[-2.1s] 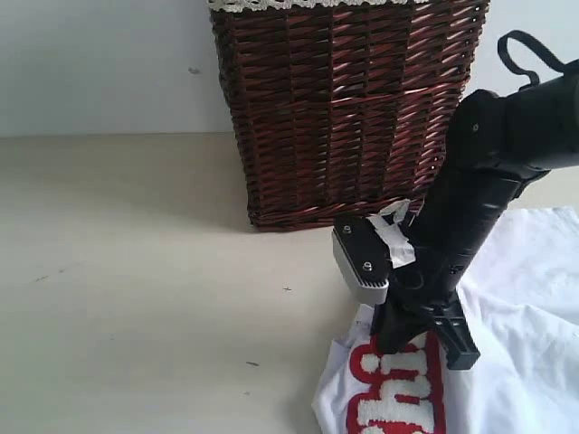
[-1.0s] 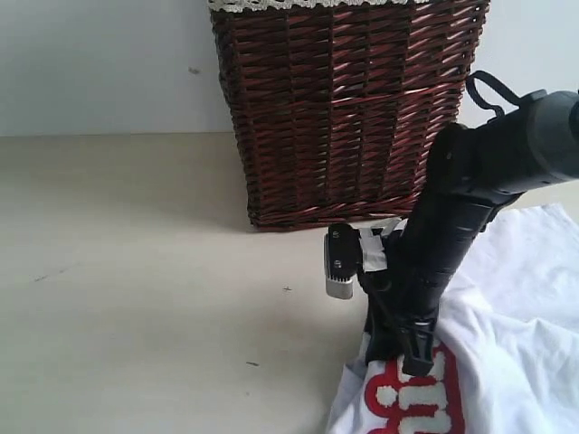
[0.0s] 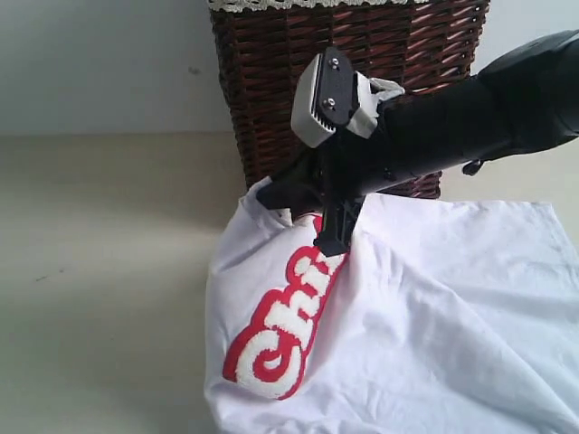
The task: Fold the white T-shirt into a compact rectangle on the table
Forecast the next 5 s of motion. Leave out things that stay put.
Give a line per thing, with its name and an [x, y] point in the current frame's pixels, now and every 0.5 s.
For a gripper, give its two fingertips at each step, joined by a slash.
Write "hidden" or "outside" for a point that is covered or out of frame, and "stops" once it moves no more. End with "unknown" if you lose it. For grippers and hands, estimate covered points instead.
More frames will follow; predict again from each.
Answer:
white T-shirt: [387, 315] [375, 307] [382, 321] [371, 324] [380, 323] [416, 322] stops
robot's right gripper: [260, 187]/[262, 182] [218, 120]/[220, 115] [219, 147]/[235, 106] [341, 173]/[348, 164] [506, 318]/[506, 317] outside [481, 244]/[479, 211] outside outside outside outside

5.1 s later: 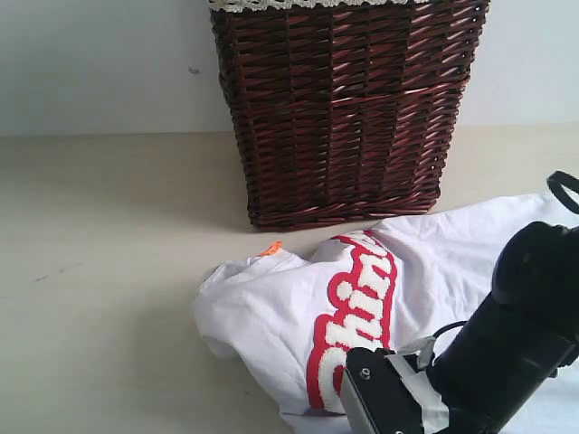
white T-shirt: [414, 321] [414, 321] [414, 321] [414, 321] [414, 321] [405, 328] [395, 335] stops
robot's right gripper: outside outside outside outside outside outside outside outside [497, 323]/[507, 295] [577, 314]/outside outside

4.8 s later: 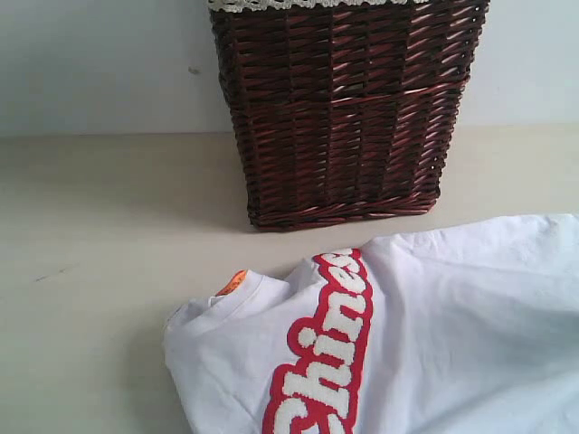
white T-shirt: [393, 338] [395, 337] [403, 337] [411, 337] [416, 336] stops
robot's left gripper: outside outside outside outside outside outside outside outside outside outside [3, 203]/[4, 203]
robot's right gripper: outside outside outside [472, 185]/[497, 164] outside outside outside outside outside stops

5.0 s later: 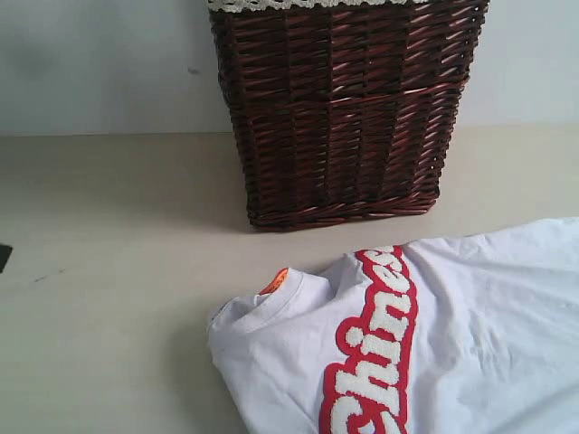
white T-shirt: [416, 336] [416, 336] [416, 336] [416, 336] [416, 336] [416, 336] [416, 336] [418, 336] [430, 335] [438, 333] [437, 334]
robot's left gripper: [3, 203]/[4, 203] [174, 307]/[174, 308] [248, 347]/[219, 413] [264, 368]/[231, 424] [286, 399]/[271, 432] [330, 347]/[330, 348] [325, 416]/outside outside [391, 406]/[388, 409] [476, 360]/[474, 365] [494, 277]/[501, 337]

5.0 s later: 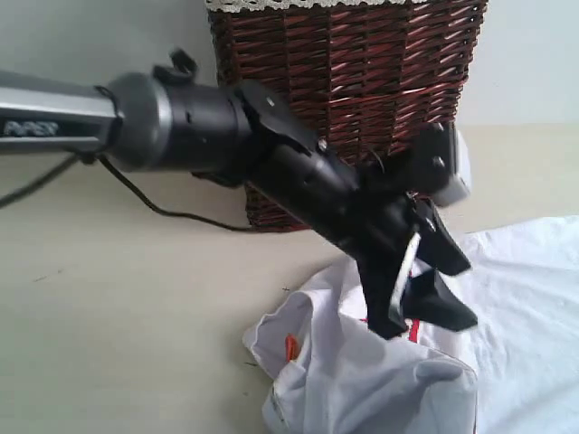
white T-shirt: [437, 334] [437, 334] [437, 334] [435, 334] [444, 337] [466, 350] [449, 351] [440, 351] [440, 351] [441, 351] [418, 348]
robot's left gripper: [494, 277]/[501, 337] [298, 221]/[310, 249] [319, 280]/[330, 310] [326, 282]/[327, 283] [370, 314]/[370, 316] outside [404, 428]/outside [281, 252]/[282, 295] [301, 305]/[294, 346] [331, 360]/[324, 408] [310, 357]/[310, 358]

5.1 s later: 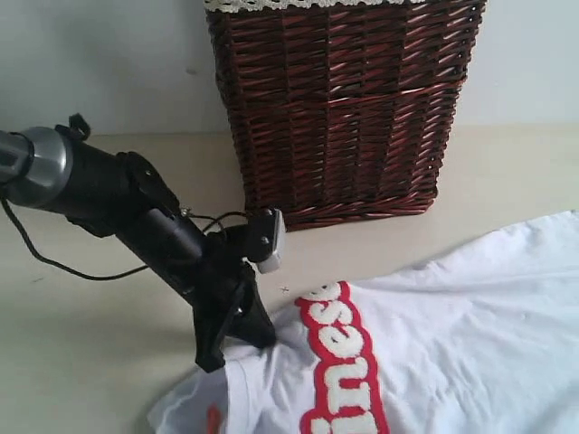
white T-shirt: [413, 347] [355, 329] [364, 335] [374, 341] [377, 342] [382, 345] [387, 348] [385, 349] [381, 349] [366, 347] [313, 327]
robot's left gripper: [294, 338]/[294, 339] [228, 271]/[227, 272] [219, 383]/[201, 410] [224, 332]/[193, 388] [241, 249]/[230, 291] [251, 307]/[249, 311] [239, 410]/outside [258, 268]/[237, 324] [249, 301]/[247, 331] [217, 283]/[217, 284] [170, 173]/[170, 174]

